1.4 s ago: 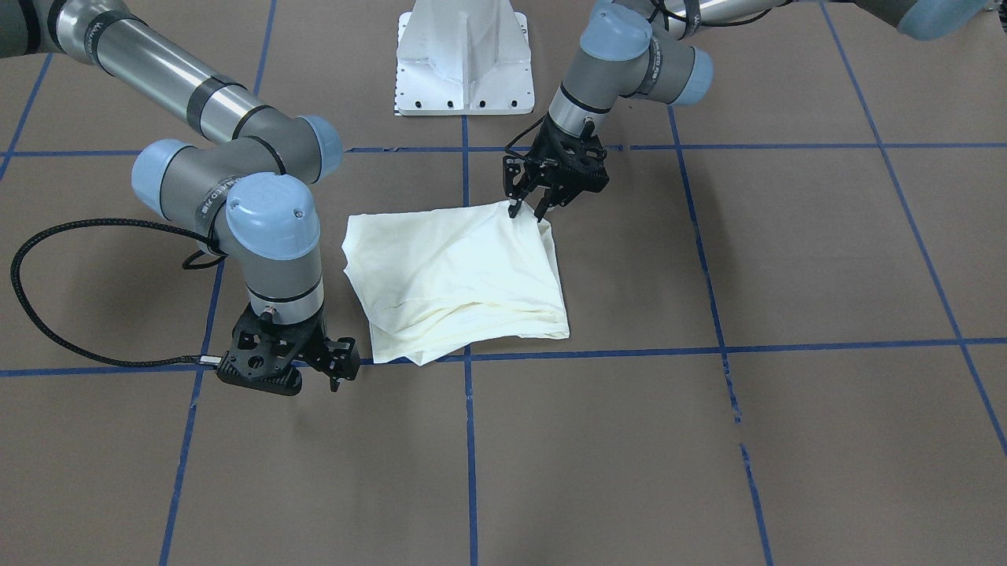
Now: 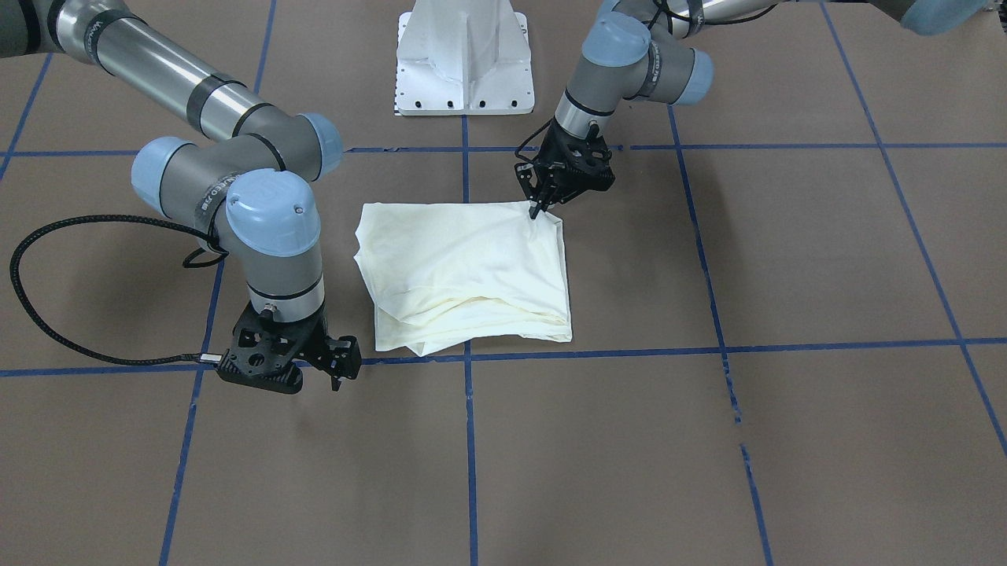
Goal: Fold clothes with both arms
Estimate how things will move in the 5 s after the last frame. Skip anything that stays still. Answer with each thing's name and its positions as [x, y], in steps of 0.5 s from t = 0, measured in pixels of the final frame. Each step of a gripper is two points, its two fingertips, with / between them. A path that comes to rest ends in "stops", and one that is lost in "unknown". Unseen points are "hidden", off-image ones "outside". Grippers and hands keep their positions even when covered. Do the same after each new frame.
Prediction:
robot's left gripper: [535, 216]/[534, 216] [550, 203]/[511, 196] [543, 200]/[494, 192] [539, 217]/[490, 212] [544, 224]/[497, 221] [545, 225]/[498, 221] [559, 218]/[507, 212] [655, 214]/[594, 203] [821, 230]/[750, 214] [964, 196]/[892, 182] outside/[969, 159]
robot's right gripper: [335, 385]/[273, 372] [336, 385]/[273, 372] [336, 385]/[274, 372] [335, 384]/[273, 371] [334, 383]/[272, 371] [334, 380]/[271, 368] [325, 370]/[261, 361] [157, 336]/[78, 342] outside outside outside

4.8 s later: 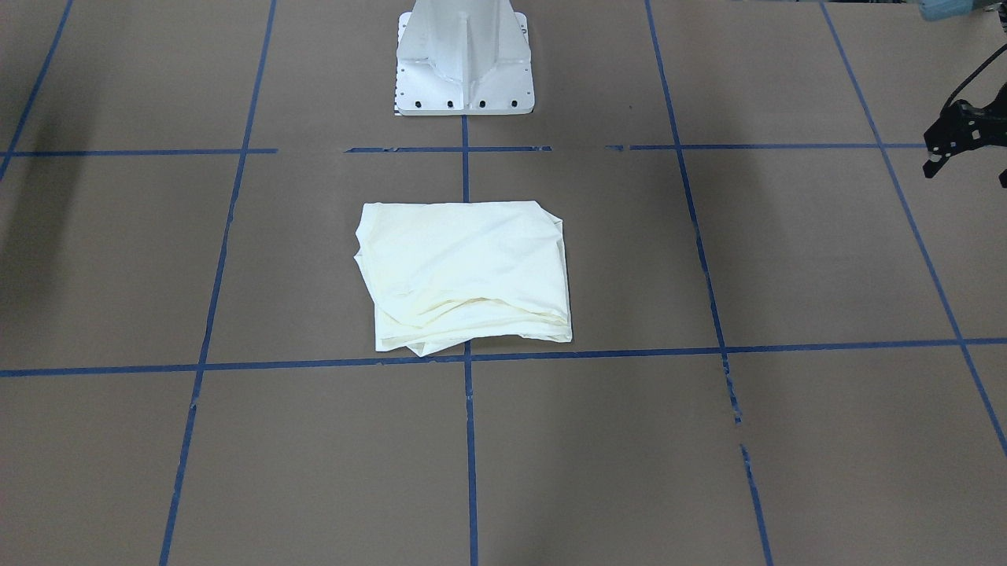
robot's left gripper: [998, 184]/[928, 174] outside/[1001, 146] outside/[1005, 152] outside/[998, 150] outside/[990, 134] outside/[1005, 136] outside stops

